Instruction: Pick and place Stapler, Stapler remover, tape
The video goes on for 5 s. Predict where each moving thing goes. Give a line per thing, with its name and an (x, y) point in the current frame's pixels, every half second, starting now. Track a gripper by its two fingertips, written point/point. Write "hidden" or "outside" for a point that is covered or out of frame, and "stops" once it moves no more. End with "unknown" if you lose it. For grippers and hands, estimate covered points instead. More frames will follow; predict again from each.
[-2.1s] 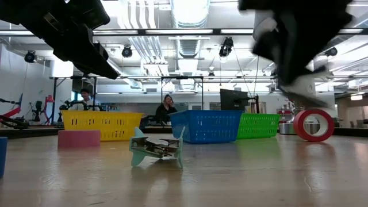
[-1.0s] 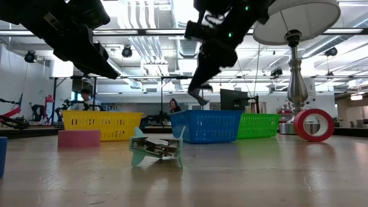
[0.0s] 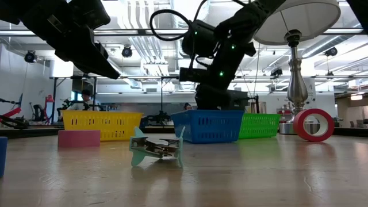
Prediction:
mint green staple remover: hidden hidden hidden hidden hidden hidden hidden hidden hidden (122, 58) (130, 59)
robot's left gripper: (118, 76)/(115, 73) (118, 75)/(115, 72) (117, 75)/(115, 72) (112, 74)/(108, 70) (45, 96)/(34, 87) outside outside outside (112, 62)/(108, 64) (126, 55)/(124, 58) (132, 52)/(131, 55)
robot's right gripper: (193, 129)/(193, 127) (192, 115)/(193, 114) (183, 93)/(181, 93) (202, 79)/(192, 81) (203, 78)/(194, 81) (203, 79)/(194, 81) (203, 80)/(195, 82) (199, 77)/(191, 79) (153, 51)/(158, 62) (138, 38)/(144, 50) (141, 49)/(147, 59)

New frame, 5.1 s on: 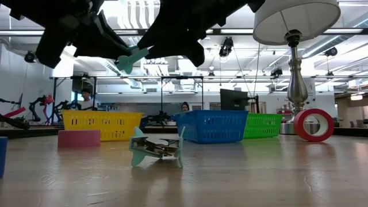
mint green staple remover: (131, 59) (133, 60) (138, 68) (159, 78) (184, 85) (195, 104) hidden hidden hidden hidden hidden
robot's left gripper: (132, 51)/(132, 54) (135, 52)/(135, 55) (135, 51)/(135, 57) (131, 59)/(131, 65) (130, 62)/(130, 68) (130, 64)/(130, 69) (131, 64)/(130, 70) (131, 65)/(131, 70) (132, 65)/(132, 71) (130, 72)/(130, 76) (125, 82)/(119, 83)
robot's right gripper: (141, 50)/(146, 58) (143, 53)/(145, 55) (146, 56)/(147, 59) (166, 76)/(167, 77) (207, 70)/(208, 70) (213, 105)/(213, 105) (211, 120)/(211, 119) (214, 126)/(212, 125) (204, 97)/(202, 97) (197, 66)/(191, 69) (216, 98)/(194, 97)

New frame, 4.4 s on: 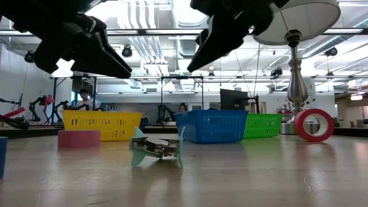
mint green staple remover: (156, 148) (156, 148) (156, 148) (153, 142) (149, 136) (145, 129) (189, 76) (222, 57) (219, 93) (221, 109) hidden
robot's left gripper: (131, 71)/(130, 75) (128, 78)/(126, 80) (135, 114)/(124, 119) (144, 146)/(132, 155) (147, 144)/(136, 153) (149, 142)/(141, 148) (153, 136)/(147, 142) (156, 132)/(152, 139) (159, 132)/(155, 139) (159, 134)/(155, 140) (158, 136)/(154, 142)
robot's right gripper: (193, 67)/(189, 69) (217, 84)/(198, 87) (203, 149)/(180, 134) (168, 164)/(153, 141) (154, 158)/(145, 139) (149, 153)/(146, 146) (193, 104)/(190, 102) (234, 57)/(231, 56) (225, 100)/(223, 100) (225, 120)/(223, 120) (226, 138)/(222, 137)

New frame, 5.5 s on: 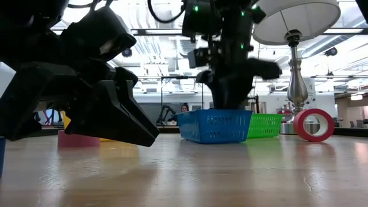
red tape roll: (313, 125) (313, 125) (313, 125) (313, 125) (304, 114) (258, 86) (251, 106) hidden hidden (248, 112) hidden
green plastic basket: (255, 126) (255, 126) (255, 126) (255, 126) (255, 126) (255, 126) (255, 126) (259, 126) stops
robot's right gripper: (225, 120)/(219, 119) (251, 86)/(247, 88) (305, 103)/(296, 102) (325, 128)/(311, 125) (312, 120)/(306, 119) (258, 83)/(255, 83) (244, 103)/(244, 103) (251, 121)/(250, 122) (252, 122)/(250, 120) (261, 115)/(259, 116) (254, 115)/(253, 117)

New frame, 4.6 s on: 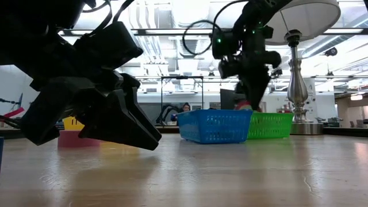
red tape roll: hidden hidden hidden hidden hidden hidden hidden (367, 148) (352, 112) (289, 95) hidden
blue plastic basket: (214, 126) (209, 126) (205, 126) stops
green plastic basket: (263, 126) (260, 126) (257, 126) stops
robot's left gripper: (160, 140)/(157, 147) (159, 141)/(156, 148) (162, 141)/(160, 148) (162, 141)/(159, 148) (162, 141)/(160, 148) (168, 135)/(166, 142) (184, 118)/(184, 123) (190, 111)/(191, 116) (192, 109)/(193, 114) (193, 108)/(194, 113) (190, 112)/(191, 117)
robot's right gripper: (255, 110)/(252, 112) (255, 117)/(254, 118) (250, 118)/(249, 119) (225, 111)/(225, 113) (244, 95)/(243, 98) (316, 78)/(306, 88) outside outside/(360, 142) outside (262, 85)/(261, 85) (257, 111)/(258, 111)

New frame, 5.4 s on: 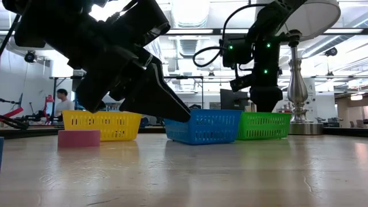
pink tape roll: (79, 139) (79, 139) (79, 139) (79, 139) (79, 139) (81, 139) (93, 132) (135, 98) (180, 66) (225, 68) (241, 100)
robot's left gripper: (189, 114)/(189, 119) (188, 114)/(189, 119) (168, 96)/(168, 97) (92, 109)/(92, 109) (83, 124)/(83, 126) (87, 135)/(87, 137) (86, 138)/(87, 140) (151, 85)/(152, 84) (196, 54)/(198, 52) (228, 66)/(231, 65) (248, 102)/(251, 102)
robot's right gripper: (262, 125)/(262, 124) (264, 121)/(263, 119) (250, 94)/(251, 95) (236, 75)/(233, 80) (229, 63)/(224, 69) (255, 93)/(249, 97) (255, 91)/(249, 96) (293, 99)/(283, 105) (302, 103)/(300, 107) (304, 102)/(304, 106) (307, 105)/(307, 109)

